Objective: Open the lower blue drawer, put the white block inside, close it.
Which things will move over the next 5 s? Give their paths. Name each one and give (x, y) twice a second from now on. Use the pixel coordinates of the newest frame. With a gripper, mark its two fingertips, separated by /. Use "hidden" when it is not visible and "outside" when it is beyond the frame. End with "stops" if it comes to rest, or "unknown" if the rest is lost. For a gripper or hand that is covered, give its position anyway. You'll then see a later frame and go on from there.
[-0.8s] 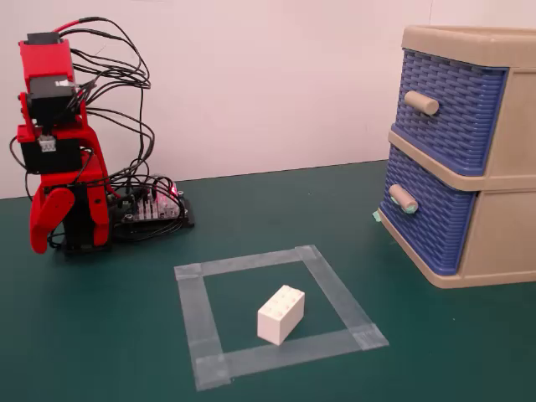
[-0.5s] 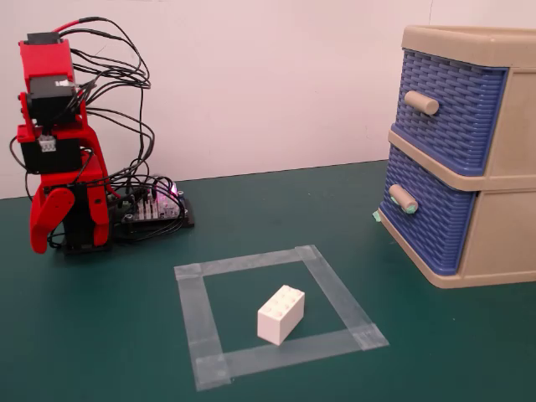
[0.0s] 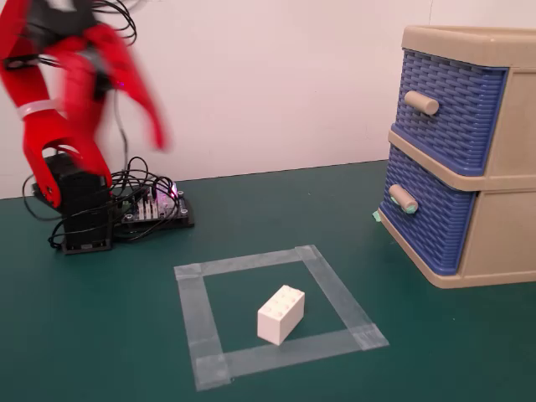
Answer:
white block: (281, 314) (281, 314) (281, 314) (281, 314) (281, 314) (281, 314) (281, 314) (281, 314) (281, 314) (281, 272) (281, 202)
blue drawer with green-marked handle: (461, 205) (461, 205) (461, 205) (461, 205) (445, 206) (413, 208) (395, 209) stops
red robot gripper: (90, 164)/(161, 148) (265, 232)/(293, 188) (352, 234)/(371, 191) (401, 232)/(417, 193) (386, 219)/(400, 194) (342, 219)/(358, 197) (272, 200)/(306, 179) (236, 231)/(281, 236) (240, 287)/(291, 305) (252, 270)/(302, 278) (262, 214)/(305, 208)

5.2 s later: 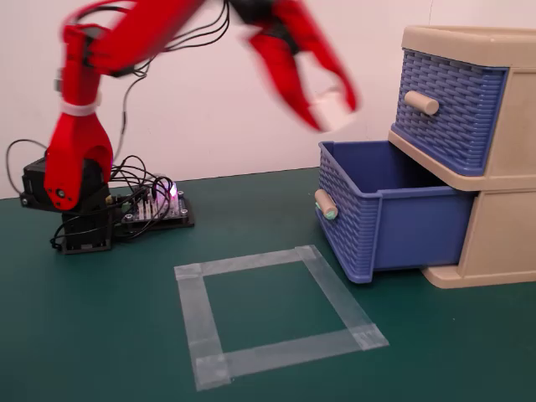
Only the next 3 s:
white block: (332, 111) (374, 164) hidden hidden hidden hidden hidden
blue drawer with green-marked handle: (395, 209) (395, 209) (395, 209) (409, 209) (462, 205) stops
red robot gripper: (320, 130)/(354, 109) (354, 161)/(386, 143) (247, 121)/(301, 104) (302, 190)/(347, 174) (356, 164)/(404, 136) (203, 211)/(256, 192) (50, 257)/(108, 249)

